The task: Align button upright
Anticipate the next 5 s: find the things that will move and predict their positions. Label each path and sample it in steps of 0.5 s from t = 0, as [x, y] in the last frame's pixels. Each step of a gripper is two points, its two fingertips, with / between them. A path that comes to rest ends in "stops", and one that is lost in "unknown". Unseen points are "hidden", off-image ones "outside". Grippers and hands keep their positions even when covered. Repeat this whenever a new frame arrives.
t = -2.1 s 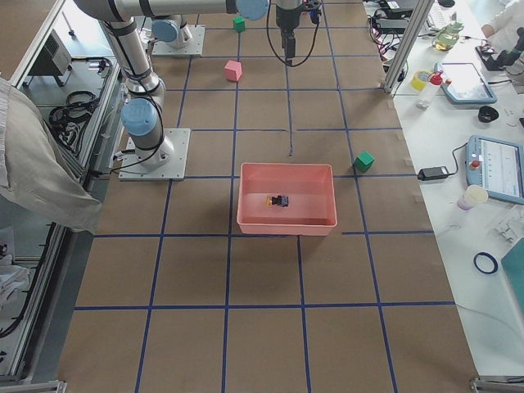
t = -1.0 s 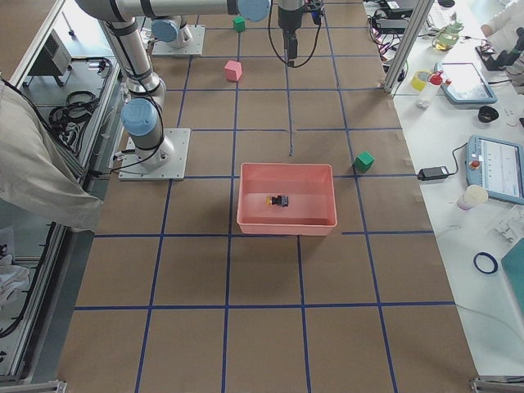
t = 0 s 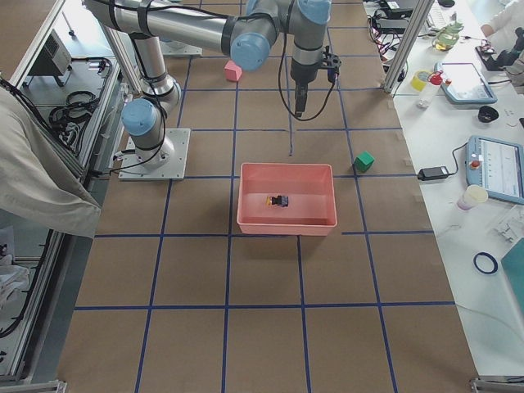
robot's right gripper: [299, 95]/[298, 114] [301, 137]/[301, 158] [295, 168]/[293, 189] [290, 181]/[288, 202] [290, 183]/[289, 205] [290, 184]/[289, 206] [291, 187]/[291, 208] [291, 188]/[290, 210] [290, 191]/[290, 212] [289, 192]/[288, 213] [284, 193]/[284, 214]

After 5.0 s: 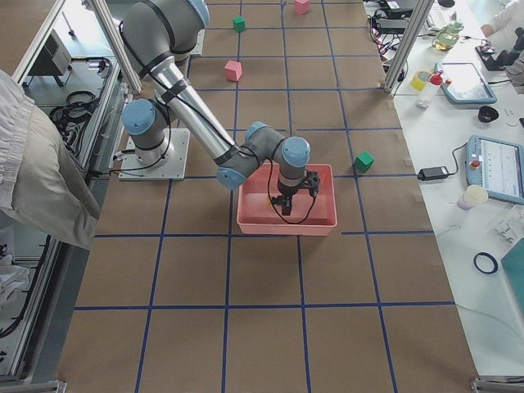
black push button with yellow cap: [278, 201] [278, 201] [278, 202] [278, 203] [284, 194] [294, 172] [308, 129] [308, 88] [296, 76] [291, 77] [287, 81]
robot's right gripper: [284, 193]/[284, 214] [283, 193]/[283, 214] [283, 197]/[283, 211] [283, 200]/[283, 209] [286, 195]/[286, 204] [302, 169]/[303, 179] [318, 119]/[320, 127] [311, 77]/[312, 84] [301, 70]/[300, 76] [294, 74]/[294, 80] [292, 79]/[292, 84]

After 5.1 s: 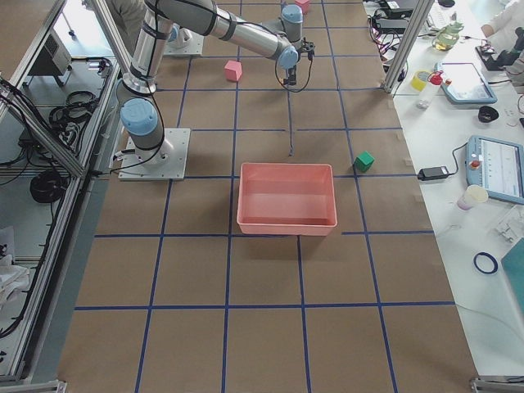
robot's left gripper: outside outside outside outside outside outside/[269, 11] [269, 26]/[271, 38] [271, 47]/[272, 59] [273, 63]/[275, 75] [274, 71]/[275, 83] [273, 78]/[274, 89]
robot's right gripper: [292, 79]/[292, 85] [289, 80]/[289, 86] [288, 81]/[289, 86] [286, 80]/[287, 88] [288, 66]/[290, 79] [295, 65]/[297, 79] [298, 56]/[299, 72] stops

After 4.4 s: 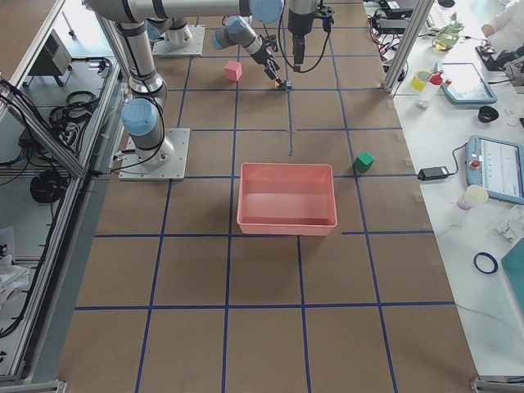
black push button with yellow cap: [283, 85] [283, 85] [283, 85] [288, 79] [290, 73] [288, 73] [286, 75] [285, 76] [286, 79] stops
robot's left gripper: [274, 70]/[276, 82] [273, 77]/[274, 89] [275, 82]/[275, 88] [280, 79]/[280, 84] [279, 68]/[281, 73] [268, 70]/[274, 73] [275, 71]/[283, 73] [276, 76]/[284, 79] [278, 79]/[286, 82] [278, 79]/[286, 82] [277, 65]/[295, 70]

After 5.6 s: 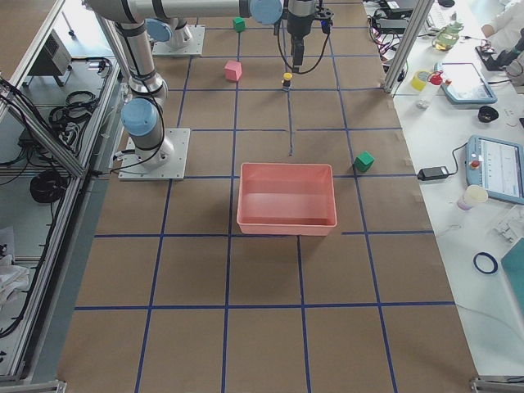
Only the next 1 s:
robot's left gripper: [273, 29]/[288, 34] outside/[270, 8] outside

